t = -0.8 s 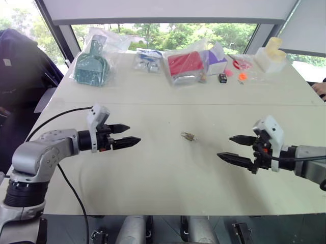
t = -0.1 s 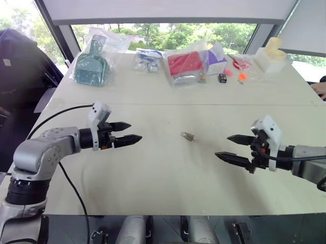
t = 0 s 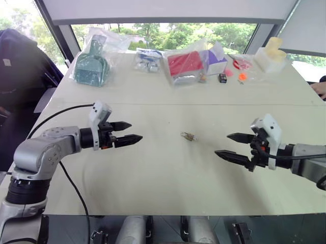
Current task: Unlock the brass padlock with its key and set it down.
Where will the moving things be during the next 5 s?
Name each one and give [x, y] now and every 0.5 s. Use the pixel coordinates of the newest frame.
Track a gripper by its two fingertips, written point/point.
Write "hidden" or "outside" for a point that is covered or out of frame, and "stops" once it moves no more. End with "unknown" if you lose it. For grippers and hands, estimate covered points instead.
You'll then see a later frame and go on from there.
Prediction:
brass padlock: [187, 136] [189, 136] [191, 137] [190, 138] [188, 140] [189, 114] [191, 105] [193, 103] [193, 103] [193, 99] [193, 93]
small silver key: [195, 139] [197, 139] [198, 140] [198, 141] [195, 143] [196, 114] [199, 104] [201, 102] [202, 102] [201, 98] [201, 91]
left gripper: [143, 137]/[132, 125] [165, 141]/[159, 127] [187, 146]/[186, 129] [195, 145]/[196, 135] [191, 145]/[192, 138] [191, 118]/[192, 111] [193, 109]/[194, 101] [195, 108]/[197, 99] [196, 108]/[197, 99] [197, 104]/[197, 95] [197, 97]/[197, 88]
right gripper: [214, 151]/[226, 136] [214, 153]/[230, 140] [215, 154]/[234, 144] [215, 156]/[236, 149] [213, 153]/[235, 146] [215, 121]/[232, 119] [206, 107]/[216, 106] [199, 103]/[203, 101] [200, 102]/[201, 101] [200, 98]/[201, 97] [200, 91]/[201, 90]

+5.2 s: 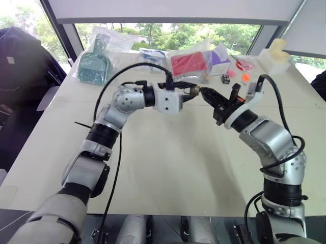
brass padlock: [192, 91] [192, 95] [190, 94] [196, 94] [195, 96] [198, 95] [196, 93] [196, 98] [193, 100] [190, 100] [186, 102]
small silver key: [201, 90] [202, 95] [200, 93] [207, 95] [205, 97] [208, 97] [205, 96] [205, 101] [202, 103] [199, 105] [196, 108]
left gripper: [196, 95]/[197, 85] [196, 99]/[197, 89] [194, 98]/[196, 88] [199, 100]/[202, 89] [198, 102]/[199, 91] [180, 100]/[172, 74] [189, 94]/[179, 73] [192, 95]/[183, 73] [189, 100]/[181, 79] [189, 98]/[182, 76] [189, 95]/[180, 74]
right gripper: [200, 90]/[201, 88] [210, 92]/[213, 91] [198, 98]/[203, 98] [192, 98]/[197, 96] [191, 100]/[195, 97] [195, 99]/[198, 97] [192, 97]/[195, 95] [192, 102]/[195, 100] [188, 104]/[192, 102] [185, 105]/[189, 103] [182, 108]/[186, 106]

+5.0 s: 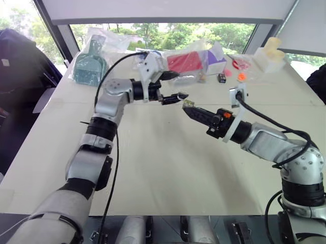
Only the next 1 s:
brass padlock: [186, 102] [187, 132] [190, 147]
small silver key: [196, 108] [196, 136] [197, 151]
left gripper: [189, 95]/[180, 74] [166, 139]/[160, 118] [166, 140]/[158, 120]
right gripper: [182, 108]/[186, 106] [185, 136]/[188, 134] [188, 149]/[193, 147]

